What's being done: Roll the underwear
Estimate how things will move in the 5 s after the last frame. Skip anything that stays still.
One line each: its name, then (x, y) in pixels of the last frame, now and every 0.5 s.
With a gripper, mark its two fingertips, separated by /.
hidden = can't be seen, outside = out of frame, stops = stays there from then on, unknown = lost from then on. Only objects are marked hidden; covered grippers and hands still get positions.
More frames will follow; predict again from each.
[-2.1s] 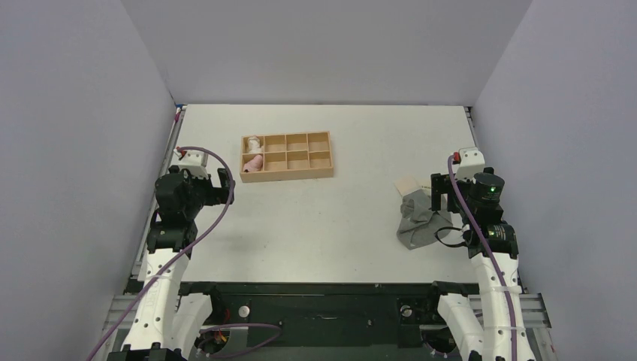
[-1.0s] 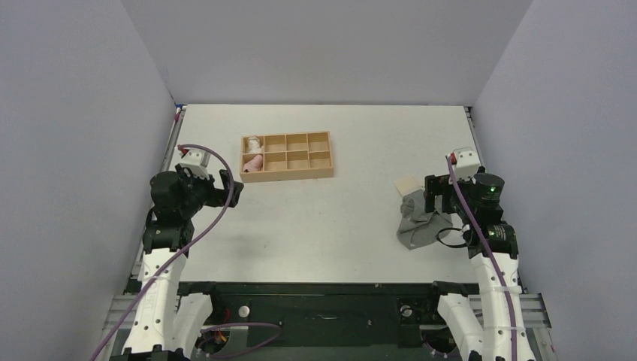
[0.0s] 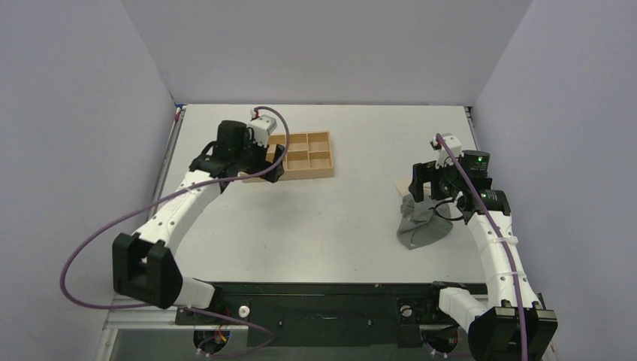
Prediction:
wooden compartment tray: (287, 157) (287, 157) (287, 156) (284, 141) (279, 135) (279, 135) (278, 135) (273, 138) (264, 142) stops
robot's left gripper: (258, 160)/(283, 171) (281, 158)/(300, 164) (285, 163)/(293, 165) (282, 147)/(286, 148) (274, 141)/(279, 142) (273, 140)/(288, 141) (265, 145)/(281, 144) (258, 146)/(273, 144) (252, 156)/(267, 154) (246, 146)/(264, 145) (248, 148)/(268, 147)
robot's right gripper: (409, 188)/(437, 180) (409, 190)/(437, 181) (409, 190)/(436, 181) (409, 190)/(437, 181) (411, 190)/(439, 181) (413, 192)/(441, 183) (413, 197)/(441, 187) (412, 197)/(440, 187) (413, 197)/(441, 187) (412, 204)/(440, 191) (413, 217)/(435, 203)

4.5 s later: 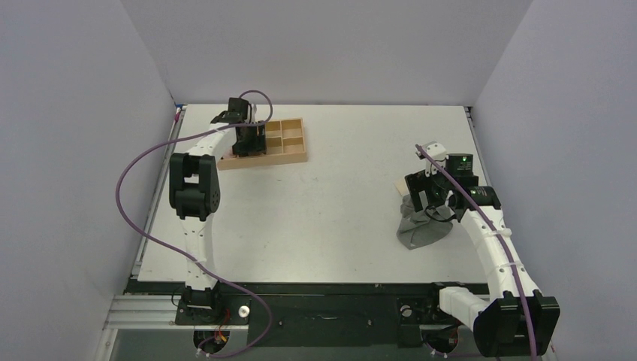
grey underwear with cream waistband: (422, 214) (422, 214) (414, 214) (345, 213) (308, 209) (305, 207) (306, 206) (322, 202) (353, 194) stops
robot's left gripper: (248, 154)/(265, 152) (246, 138)/(265, 137) (244, 148)/(269, 150) (212, 157)/(242, 163) (206, 171)/(236, 178) (240, 183)/(264, 197) stops
robot's right gripper: (412, 200)/(440, 188) (415, 213)/(439, 200) (417, 219)/(423, 215) (353, 187)/(354, 185) (327, 212)/(337, 189) (351, 197)/(367, 184) (342, 194)/(352, 188) (355, 190)/(357, 189) (353, 171)/(355, 169) (355, 217)/(362, 207) (362, 188)/(373, 182)

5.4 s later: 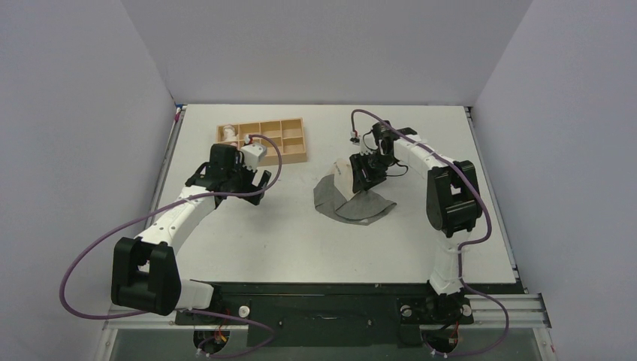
robot's left gripper: (239, 180)/(263, 194) (239, 180)/(264, 194) (239, 181)/(264, 195) (239, 181)/(264, 195) (240, 181)/(264, 195) (241, 183)/(265, 196) (287, 180)/(307, 197) (337, 191)/(361, 200) (348, 205)/(371, 213) (346, 204)/(365, 211) (347, 208)/(357, 212)
robot's right gripper: (354, 191)/(364, 189) (354, 189)/(361, 187) (356, 185)/(360, 184) (357, 187)/(362, 186) (360, 189)/(361, 188) (360, 181)/(362, 180) (361, 168)/(363, 167) (370, 163)/(372, 163) (367, 165)/(369, 165) stops

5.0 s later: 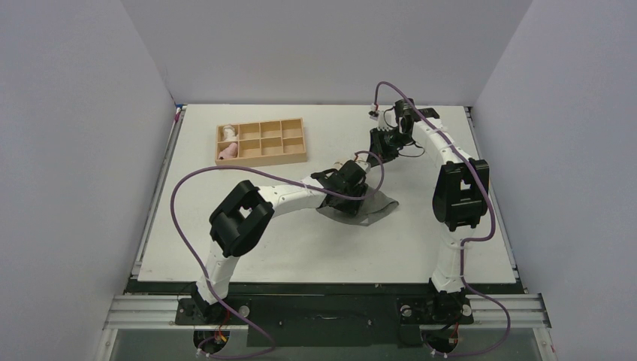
grey underwear with cream waistband: (354, 195) (354, 195) (354, 195) (354, 195) (354, 195) (354, 195) (354, 195) (353, 195) (352, 195) (351, 171) (387, 162)
robot's left gripper: (347, 208)/(358, 212) (342, 201)/(359, 210) (344, 199)/(357, 206) (346, 203)/(356, 208) (346, 206)/(356, 210) (344, 205)/(362, 214) (349, 207)/(364, 216) (352, 204)/(357, 207) (348, 197)/(349, 198) (335, 158)/(337, 159) (318, 143)/(323, 151)
robot's right gripper: (366, 167)/(367, 166) (366, 167)/(367, 167) (366, 168)/(367, 168) (365, 171)/(367, 171) (367, 167)/(369, 167) (367, 167)/(368, 167) (366, 167)/(368, 167) (366, 169)/(368, 169) (367, 170)/(368, 170) (377, 132)/(379, 131) (388, 117)/(389, 116)

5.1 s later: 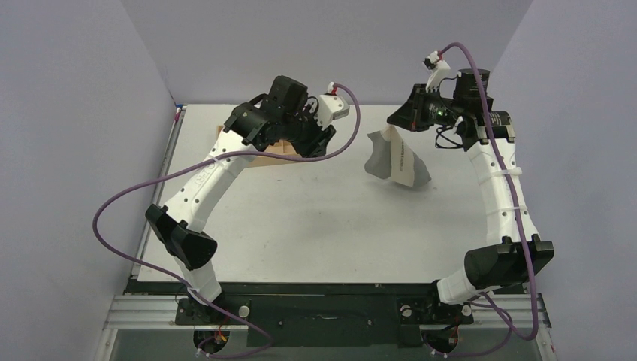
grey underwear with cream waistband: (397, 161) (371, 182) (374, 185) (376, 189) (376, 189) (376, 186) (359, 140) (359, 164) (362, 214) (366, 221) (368, 221)
robot's left gripper: (319, 143)/(325, 153) (341, 138)/(350, 161) (356, 148)/(358, 173) (362, 143)/(361, 166) (365, 159)/(364, 170) (360, 168)/(360, 169) (345, 117)/(346, 119) (336, 142)/(336, 144) (346, 242)/(346, 243) (340, 256)/(339, 271) (324, 210)/(330, 240)
robot's right gripper: (387, 119)/(389, 119) (389, 131)/(390, 131) (388, 140)/(390, 140) (390, 145)/(392, 144) (392, 144)/(393, 144) (393, 144)/(395, 144) (401, 113)/(403, 113) (395, 147)/(396, 147) (400, 227)/(401, 226) (408, 243)/(413, 233) (410, 220)/(419, 212)

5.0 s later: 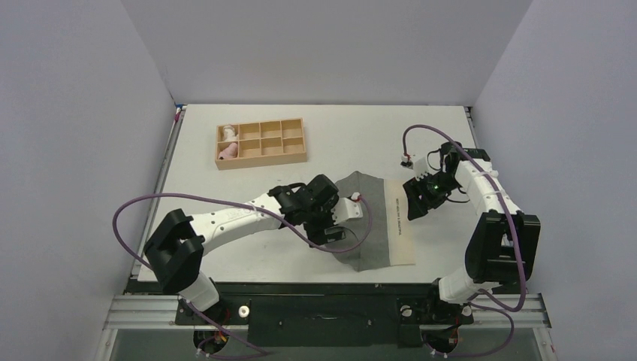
grey underwear with cream waistband: (368, 221) (368, 221) (368, 221) (362, 219) (341, 211) (336, 210) stops
robot's left gripper: (319, 212)/(325, 241) (318, 211)/(324, 238) (328, 204)/(336, 225) (324, 202)/(334, 218) (301, 194)/(315, 210) (289, 188)/(303, 205) (259, 175)/(276, 190) (259, 176)/(276, 191) (254, 193)/(271, 208) (287, 211)/(295, 239) (320, 230)/(321, 261)
robot's right gripper: (409, 218)/(419, 211) (391, 212)/(401, 205) (388, 202)/(399, 196) (391, 196)/(403, 190) (391, 206)/(402, 198) (380, 245)/(383, 231) (375, 254)/(376, 240) (374, 253)/(374, 246) (369, 246)/(369, 244) (365, 230)/(365, 228) (360, 226)/(361, 225)

